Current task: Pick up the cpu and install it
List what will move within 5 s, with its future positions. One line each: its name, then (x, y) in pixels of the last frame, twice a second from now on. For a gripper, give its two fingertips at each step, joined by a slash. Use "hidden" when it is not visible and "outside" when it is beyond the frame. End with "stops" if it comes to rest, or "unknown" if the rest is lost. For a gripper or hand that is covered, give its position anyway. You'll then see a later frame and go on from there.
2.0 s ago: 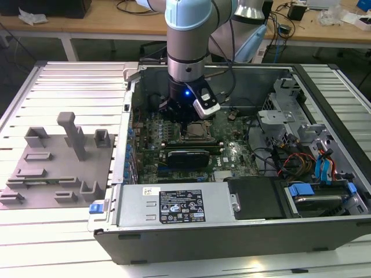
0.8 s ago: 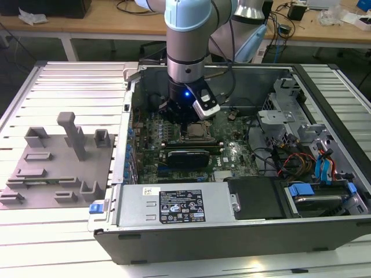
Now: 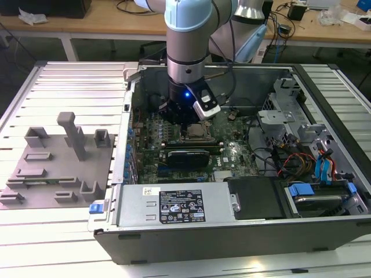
gripper: (184, 133)/(184, 133) (184, 130)/(184, 130) (184, 127)/(184, 127) (190, 126)/(189, 126) (196, 126)/(196, 126) (197, 124)/(196, 124) (197, 124)/(196, 124) (197, 124)/(196, 124) (196, 124)/(196, 124) (194, 124)/(194, 124) (191, 124)/(191, 124)

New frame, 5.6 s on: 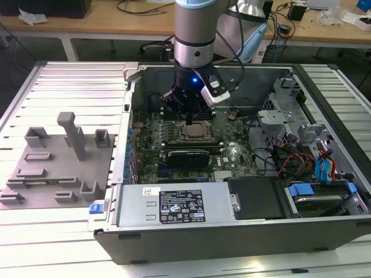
gripper: (188, 124)/(188, 124) (184, 124)/(184, 124) (183, 123)/(183, 123) (183, 119)/(183, 119) (177, 119)/(177, 119) (175, 117)/(175, 117) (174, 116)/(174, 116) (172, 116)/(171, 116) (172, 116)/(171, 116) (170, 114)/(170, 114) (170, 111)/(170, 111)

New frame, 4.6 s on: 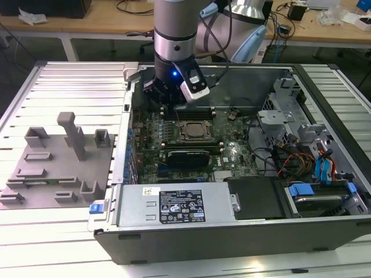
metal CPU socket lever: (177, 114) (177, 114) (177, 114) (177, 114) (178, 114) (186, 115) (190, 116) stops
gripper: (170, 113)/(170, 113) (170, 110)/(170, 110) (170, 110)/(169, 110) (168, 106)/(168, 106) (173, 105)/(173, 105) (180, 105)/(180, 105) (182, 105)/(182, 105) (183, 106)/(183, 106) (184, 108)/(184, 108) (185, 110)/(185, 110) (189, 112)/(189, 112)

